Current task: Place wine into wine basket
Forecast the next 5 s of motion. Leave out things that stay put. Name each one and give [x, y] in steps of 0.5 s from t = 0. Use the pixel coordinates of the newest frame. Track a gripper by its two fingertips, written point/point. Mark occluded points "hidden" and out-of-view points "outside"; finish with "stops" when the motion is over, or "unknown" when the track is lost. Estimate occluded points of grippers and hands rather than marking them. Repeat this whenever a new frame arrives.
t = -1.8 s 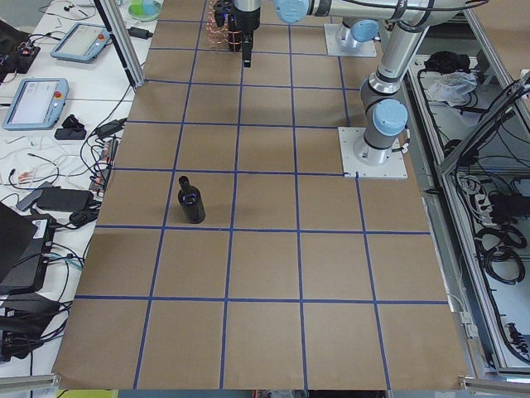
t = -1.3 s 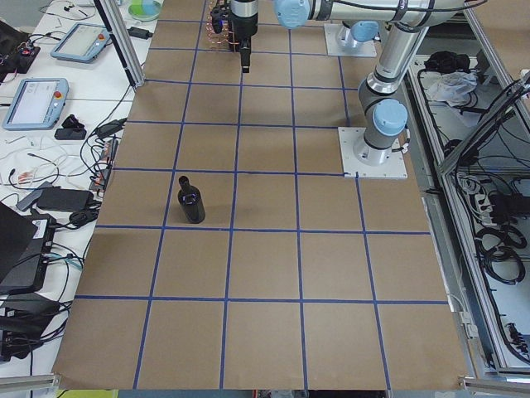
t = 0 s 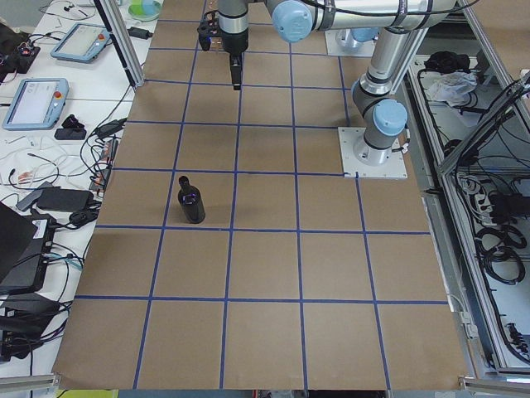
dark wine bottle: [191, 201] [191, 201] [191, 201] [191, 201] [191, 201] [191, 201] [191, 201] [192, 197] [198, 176] [210, 139] [222, 102]
robot's left gripper: [237, 90]/[237, 71] [216, 131]/[220, 110] [199, 168]/[203, 144] [189, 186]/[193, 161] [184, 193]/[187, 168] [183, 195]/[185, 171] [184, 193]/[186, 175] [185, 188]/[186, 180] [187, 166]/[188, 157] [200, 122]/[200, 114] [218, 84]/[217, 77]

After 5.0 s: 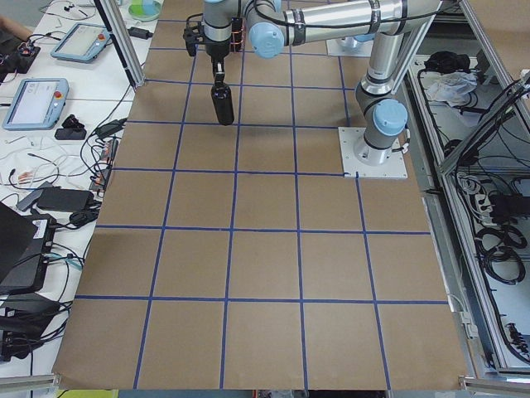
dark wine bottle: [222, 101] [240, 89] [249, 85] [253, 86] [255, 87] [256, 88] [257, 89] stops
robot's left gripper: [218, 84]/[217, 77] [237, 71]/[236, 65] [249, 68]/[249, 62] [252, 71]/[252, 65] [248, 71]/[248, 65] [250, 71]/[250, 66] [252, 72]/[252, 66] [251, 71]/[250, 56] [248, 63]/[246, 47] [240, 71]/[238, 54] [244, 72]/[242, 54]
robot's right gripper: outside outside outside outside outside outside outside outside outside outside [254, 15]/[258, 3]

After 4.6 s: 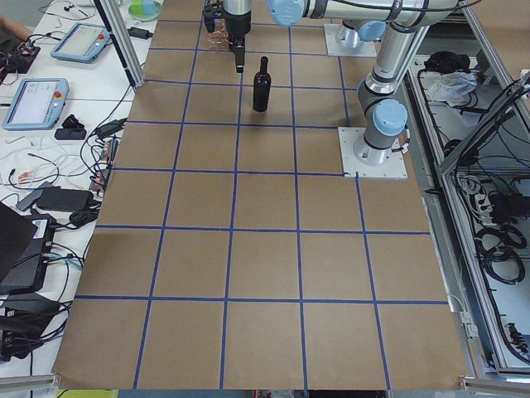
robot's left gripper: [240, 72]/[238, 55] [245, 71]/[244, 53] [252, 72]/[250, 55] [255, 73]/[253, 56] stops
robot's right gripper: outside [253, 21]/[257, 9] [253, 48]/[257, 36] [255, 63]/[258, 50] [255, 69]/[258, 55] [256, 70]/[258, 58] [257, 68]/[258, 65] [257, 67]/[258, 67] [256, 70]/[257, 63] [257, 72]/[259, 60] [260, 72]/[260, 67]

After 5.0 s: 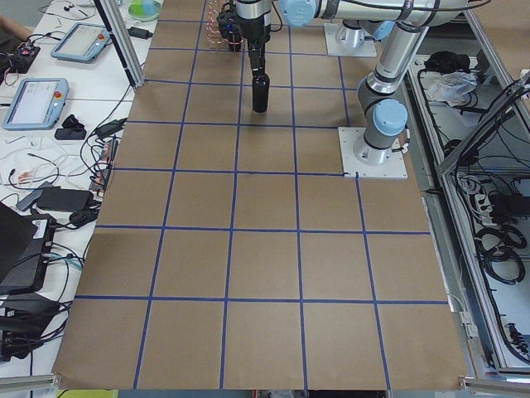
dark wine bottle: [260, 89] [257, 73] [252, 54] [243, 28] hidden hidden hidden hidden hidden hidden hidden
robot's right gripper: [260, 72]/[260, 67] [257, 66]/[258, 61] [253, 31]/[253, 27] outside outside outside outside outside outside outside outside

